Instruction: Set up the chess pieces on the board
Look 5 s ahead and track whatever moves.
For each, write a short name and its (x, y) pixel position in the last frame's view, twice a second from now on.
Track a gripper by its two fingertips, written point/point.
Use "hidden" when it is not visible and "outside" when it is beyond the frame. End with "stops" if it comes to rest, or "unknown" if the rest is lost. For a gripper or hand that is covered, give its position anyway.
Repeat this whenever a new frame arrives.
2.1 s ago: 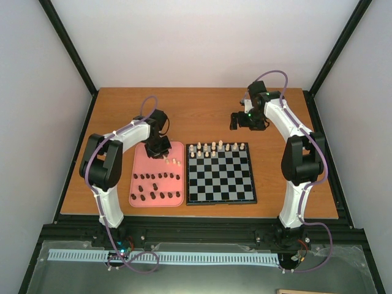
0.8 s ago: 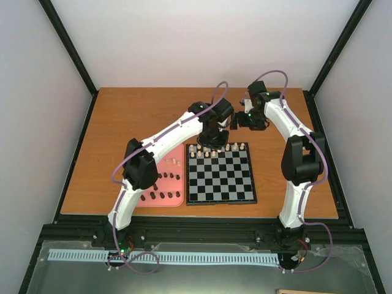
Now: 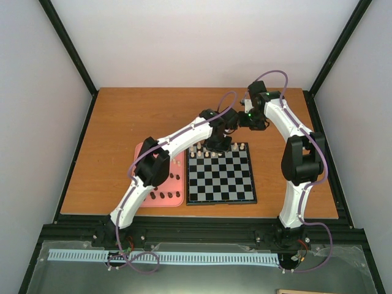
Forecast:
robot's left gripper: (220, 153)/(222, 154) (221, 153)/(223, 154) (221, 152)/(224, 153) (221, 153)/(224, 154) (219, 154)/(226, 156) (220, 152)/(228, 153) (196, 138)/(205, 138) (159, 160)/(167, 158) (166, 160)/(173, 157) (163, 161)/(169, 158) (165, 163)/(170, 161)

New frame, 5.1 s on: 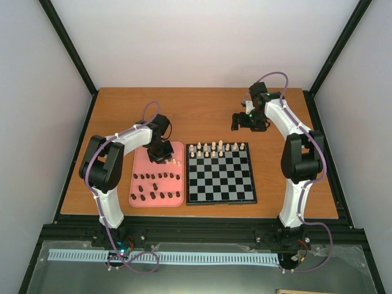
white pawn: (167, 161) (167, 161) (168, 153) (175, 136) hidden hidden hidden hidden hidden hidden hidden
robot's left gripper: (165, 162)/(170, 160) (166, 161)/(169, 160) (165, 152)/(167, 151) (205, 139)/(207, 139) (228, 150)/(230, 151) (231, 150)/(233, 150) (229, 152)/(231, 152) stops
robot's right gripper: (232, 129)/(252, 131) (232, 129)/(252, 131) (232, 130)/(252, 131) (233, 130)/(253, 131) (233, 128)/(254, 130) (238, 128)/(259, 129) (248, 121)/(268, 126) (252, 118)/(272, 124) stops

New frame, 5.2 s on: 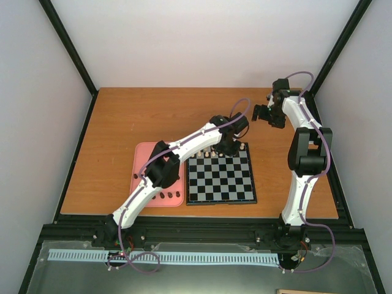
robot's left gripper: (227, 153)/(231, 155) (226, 153)/(231, 155) (230, 146)/(236, 148) (192, 136)/(201, 136) (167, 156)/(174, 153) (173, 159)/(180, 157) (169, 159)/(177, 156) (136, 143)/(151, 134) (114, 147)/(133, 133) (115, 152)/(134, 137) (115, 152)/(134, 138)
robot's right gripper: (252, 120)/(272, 126) (252, 120)/(272, 126) (252, 120)/(271, 126) (251, 122)/(271, 128) (248, 125)/(268, 131) (248, 125)/(268, 131) (248, 124)/(269, 129) (200, 123)/(221, 119) (163, 153)/(180, 145) (167, 164)/(178, 158) (170, 164)/(178, 160)

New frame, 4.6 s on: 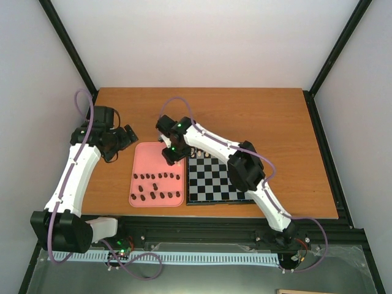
white pawn: (174, 161) hidden hidden hidden hidden hidden (236, 154) stops
robot's right gripper: (169, 164)/(178, 159) (170, 163)/(177, 158) (172, 163)/(176, 160) (174, 159)/(176, 158) (194, 128)/(196, 128) (232, 149)/(234, 149) (237, 152)/(239, 152) (236, 153)/(238, 153) (236, 152)/(237, 152) stops

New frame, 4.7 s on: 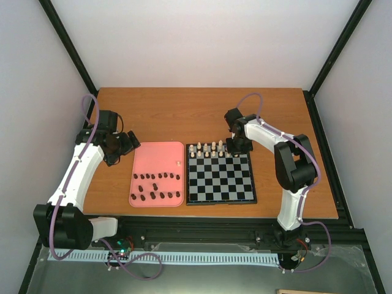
white pawn: (179, 163) (179, 163) (179, 163) hidden hidden hidden hidden hidden hidden (243, 157) (243, 155)
robot's right gripper: (234, 154)/(239, 153) (231, 147)/(239, 146) (182, 147)/(193, 143) (174, 165)/(183, 161) (173, 167)/(181, 162) (175, 165)/(179, 162) (177, 165)/(179, 164) (179, 160)/(180, 160) (226, 140)/(227, 139) (243, 155)/(245, 155) (243, 154)/(245, 154)

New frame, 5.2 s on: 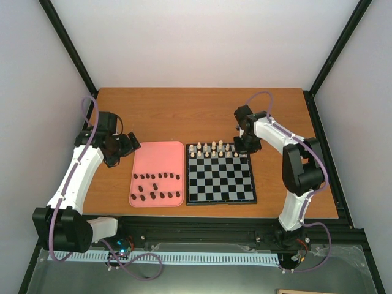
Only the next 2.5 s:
robot's right gripper: (243, 153)/(244, 153) (243, 152)/(244, 152) (243, 152)/(245, 152) (242, 152)/(244, 152) (240, 154)/(246, 154) (236, 144)/(258, 143)

